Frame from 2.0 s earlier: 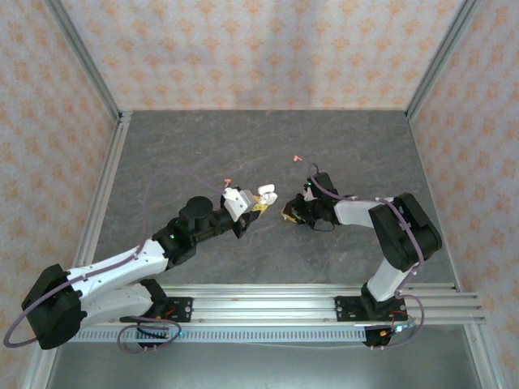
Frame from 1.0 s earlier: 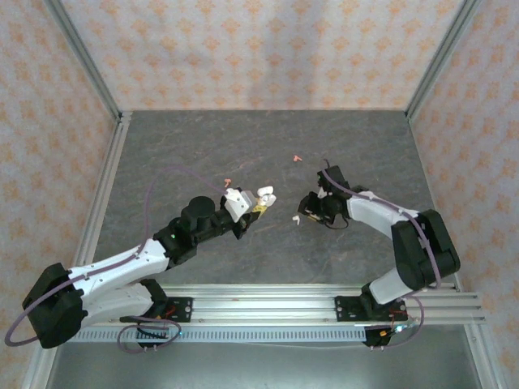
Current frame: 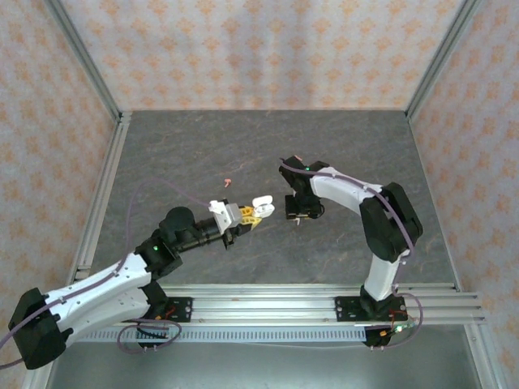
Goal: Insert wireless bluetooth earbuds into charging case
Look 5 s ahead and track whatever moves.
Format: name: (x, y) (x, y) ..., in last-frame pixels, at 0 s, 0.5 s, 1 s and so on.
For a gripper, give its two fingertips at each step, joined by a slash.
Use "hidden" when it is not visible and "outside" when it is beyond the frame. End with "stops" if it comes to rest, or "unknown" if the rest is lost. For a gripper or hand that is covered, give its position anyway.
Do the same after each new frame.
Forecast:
white charging case: (264, 207) (260, 208) (259, 209) (262, 207) (268, 201) (267, 190) (267, 187) (267, 187) (266, 185) (265, 181) (264, 180)
white earbud: (297, 220) (297, 220) (298, 220) hidden hidden hidden (272, 186) (271, 186) (269, 185) (268, 183) (266, 182)
robot's left gripper: (258, 213)/(259, 215) (253, 216)/(254, 218) (253, 217)/(254, 218) (255, 217)/(255, 219) (263, 208)/(264, 209) (264, 198)/(264, 199) (264, 194)/(265, 196) (265, 194)/(266, 195) (265, 193)/(266, 194) (263, 190)/(264, 191) (261, 186)/(262, 187)
robot's right gripper: (291, 221)/(302, 218) (290, 222)/(300, 219) (291, 223)/(297, 221) (294, 208)/(299, 207) (288, 185)/(292, 183) (278, 182)/(282, 180) (271, 183)/(274, 180) (269, 186)/(273, 183) (268, 187)/(273, 183) (265, 185)/(274, 179) (263, 179)/(274, 173)

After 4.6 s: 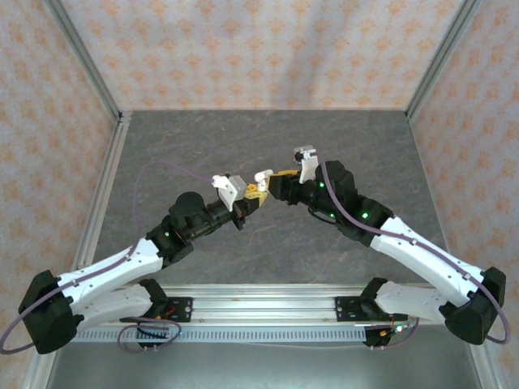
robot's right gripper: (265, 183)/(275, 177) (262, 179)/(274, 173) (260, 180)/(272, 174) (266, 179)/(273, 175) (259, 195)/(261, 192) (266, 193)/(267, 191) (268, 191)/(269, 190) (273, 189)/(274, 188) (269, 193)/(271, 192) stops

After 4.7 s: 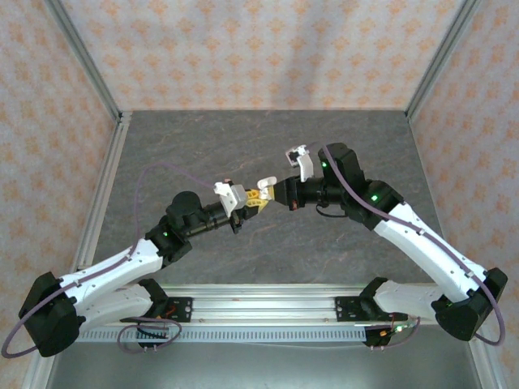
white charging case: (268, 188) (266, 192) (264, 195) (263, 196) (266, 196) (265, 190) (259, 181) (254, 173) stops
robot's left gripper: (265, 196)/(265, 197) (264, 201)/(264, 202) (258, 203)/(259, 204) (258, 203)/(258, 204) (262, 202)/(262, 204) (261, 200)/(261, 201) (260, 196)/(260, 198) (250, 177)/(251, 177) (267, 171)/(268, 171) (255, 167)/(261, 167) (212, 155)/(225, 155)
robot's right gripper: (267, 195)/(268, 194) (271, 184)/(272, 183) (269, 194)/(270, 193) (275, 185)/(277, 184) (260, 180)/(264, 178) (262, 188)/(264, 187) (267, 187)/(272, 184) (291, 174)/(306, 171) (296, 184)/(312, 183) (292, 189)/(307, 189) (285, 188)/(300, 188)

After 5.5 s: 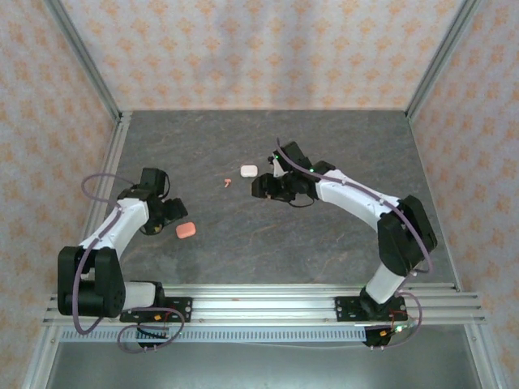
pink charging case: (186, 230) (191, 231) hidden (219, 207) (219, 205) (219, 205) hidden hidden hidden (242, 179) (247, 154)
robot's left gripper: (158, 223)/(180, 213) (177, 236)/(197, 226) (201, 226)/(219, 220) (237, 209)/(256, 206) (171, 209)/(191, 201) (170, 230)/(188, 220) (169, 230)/(187, 219) (169, 231)/(188, 221) (172, 226)/(190, 217) (189, 187)/(206, 185) (229, 163)/(245, 170)
robot's right gripper: (252, 197)/(266, 195) (251, 201)/(264, 199) (255, 206)/(269, 204) (270, 200)/(285, 198) (228, 199)/(243, 189) (212, 213)/(220, 196) (217, 220)/(222, 202) (216, 219)/(221, 201) (219, 215)/(226, 205) (237, 178)/(250, 177) (242, 158)/(252, 163)

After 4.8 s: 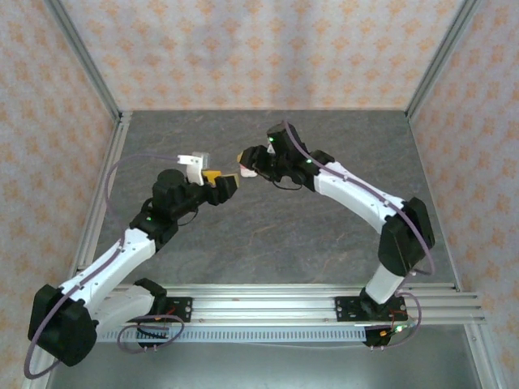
pink charging case: (247, 158) (247, 149) (246, 150) (244, 149) (241, 144) (236, 139) (235, 139) stops
robot's left gripper: (220, 170)/(236, 175) (233, 154)/(250, 161) (242, 147)/(255, 152) (252, 144)/(255, 145) (244, 144)/(247, 145) (241, 142)/(243, 143) (242, 143)/(243, 144) (242, 141)/(243, 142) (239, 144)/(240, 144) stops
robot's right gripper: (240, 165)/(251, 168) (239, 151)/(248, 157) (239, 151)/(247, 158) (241, 149)/(249, 156) (251, 148)/(263, 155) (254, 136)/(258, 137) (243, 145)/(245, 145) (242, 147)/(243, 146) stops

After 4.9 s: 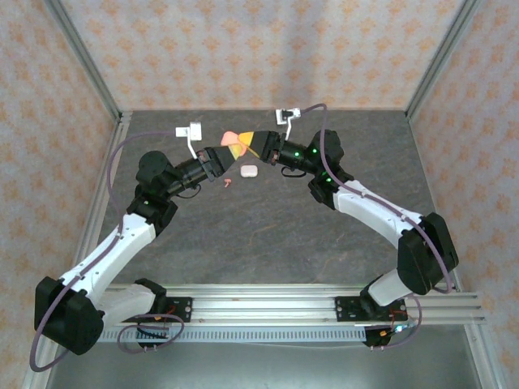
pink charging case: (234, 143) (234, 146) (244, 156) (246, 162) (246, 164) (246, 168) (243, 177) (231, 185) (210, 186) (205, 187) (202, 188)
robot's left gripper: (240, 146)/(241, 146) (239, 145)/(245, 148) (234, 149)/(239, 152) (237, 157)/(242, 160) (242, 163)/(246, 166) (246, 166)/(246, 166) (240, 182)/(240, 183) (227, 188)/(228, 190) (204, 191)/(205, 193) (198, 193)/(200, 194) (199, 194)/(201, 196)
robot's right gripper: (239, 145)/(239, 144) (240, 147)/(241, 147) (250, 154)/(251, 153) (250, 161)/(251, 159) (250, 161)/(251, 160) (252, 162)/(252, 160) (253, 165)/(258, 159) (262, 155)/(272, 152) (235, 176)/(246, 175) (226, 184)/(236, 183) (225, 183)/(232, 182)

